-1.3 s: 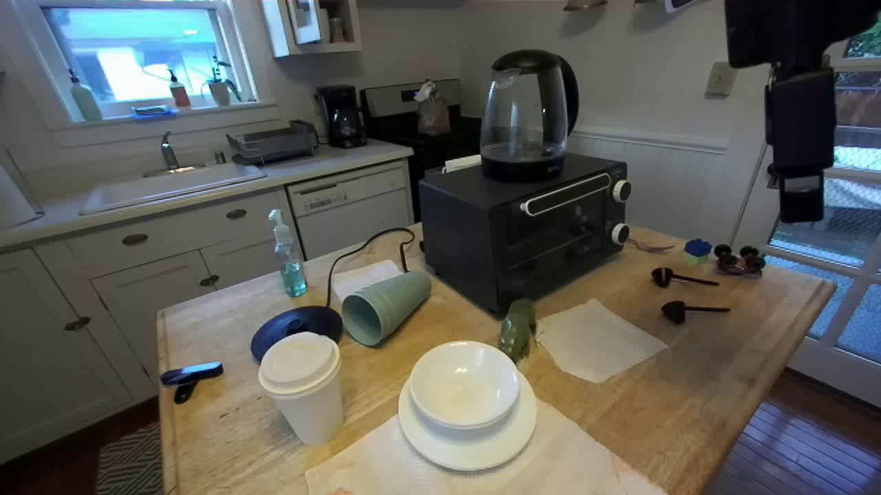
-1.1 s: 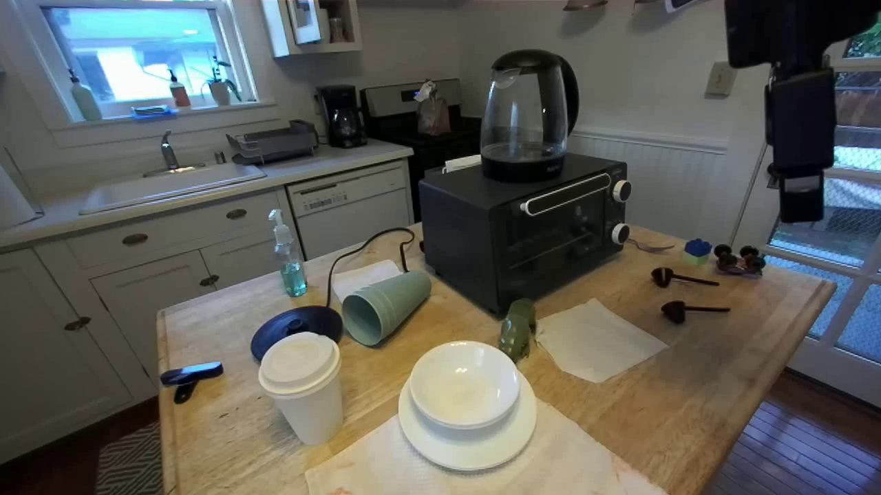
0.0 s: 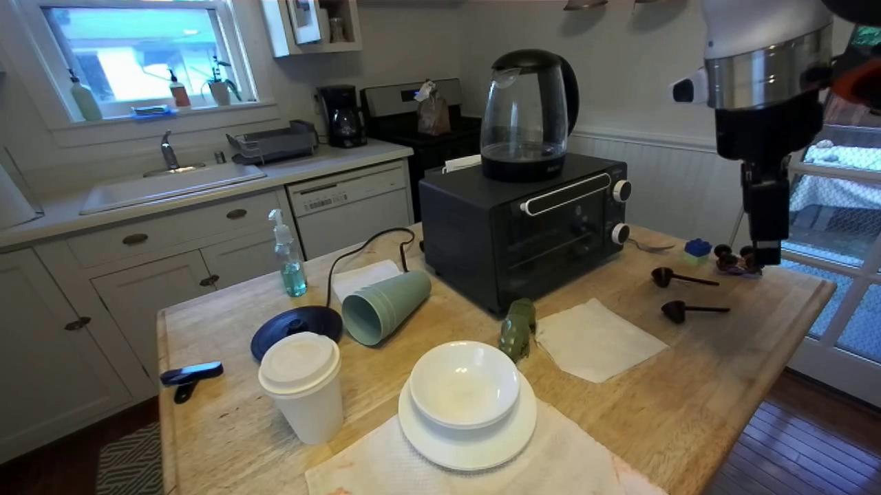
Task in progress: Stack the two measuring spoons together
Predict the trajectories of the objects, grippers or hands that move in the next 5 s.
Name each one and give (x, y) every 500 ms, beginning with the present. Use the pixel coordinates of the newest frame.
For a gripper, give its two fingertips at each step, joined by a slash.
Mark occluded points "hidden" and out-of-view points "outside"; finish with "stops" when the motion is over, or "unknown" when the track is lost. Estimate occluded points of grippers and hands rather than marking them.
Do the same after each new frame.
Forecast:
gripper: (759, 222)/(765, 261) (742, 246)/(746, 282) (742, 247)/(746, 284) (745, 258)/(746, 290) (723, 267)/(722, 294) (721, 266)/(720, 293) (694, 261)/(692, 286) (669, 267)/(665, 289) (661, 268)/(657, 290) (654, 277)/(652, 292) (655, 284)/(655, 290)

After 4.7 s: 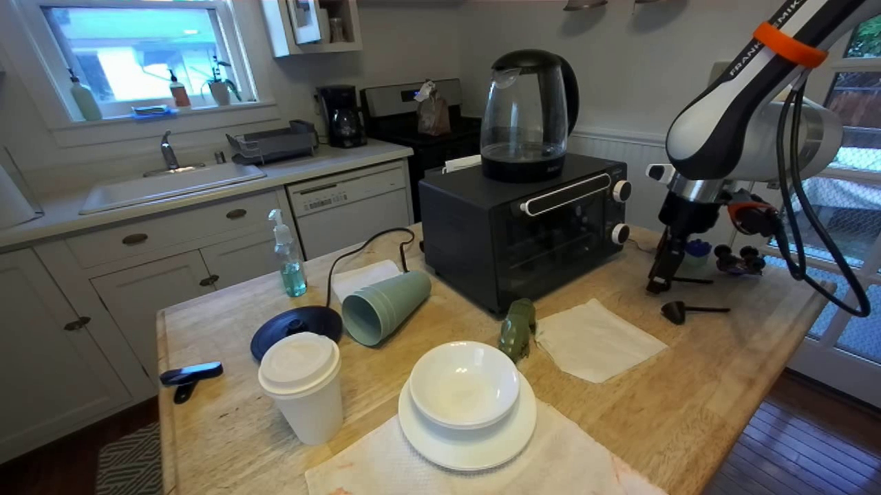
black measuring spoon: (677, 281) (666, 281) (665, 281) (668, 289) (674, 292) (674, 294) (682, 302) (694, 310) (703, 316) (705, 318) (710, 320)
black measuring spoon: (690, 311) (690, 311) (690, 311) (690, 311) (690, 311) (691, 312) (695, 315) (700, 318) (705, 320) stops
gripper: (654, 280)/(653, 292) (654, 285)/(654, 286) (655, 286)/(655, 286) (659, 296)/(659, 297) (666, 298)/(665, 298) (662, 300)/(661, 300) (662, 306)/(662, 306) (672, 310)/(671, 310) (677, 314)/(672, 314) (691, 317)/(669, 314) (698, 305)/(665, 299)

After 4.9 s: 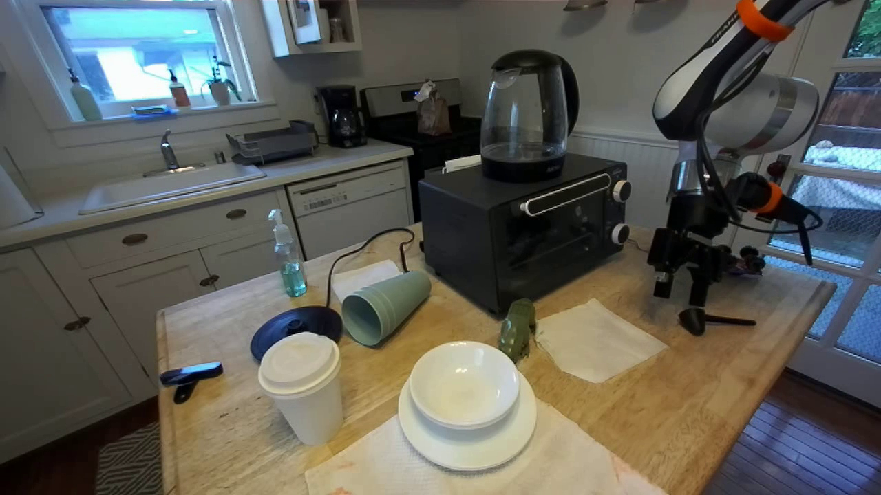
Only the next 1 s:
gripper: (699, 307)/(666, 301) (693, 283)/(663, 280) (696, 253)/(669, 251)

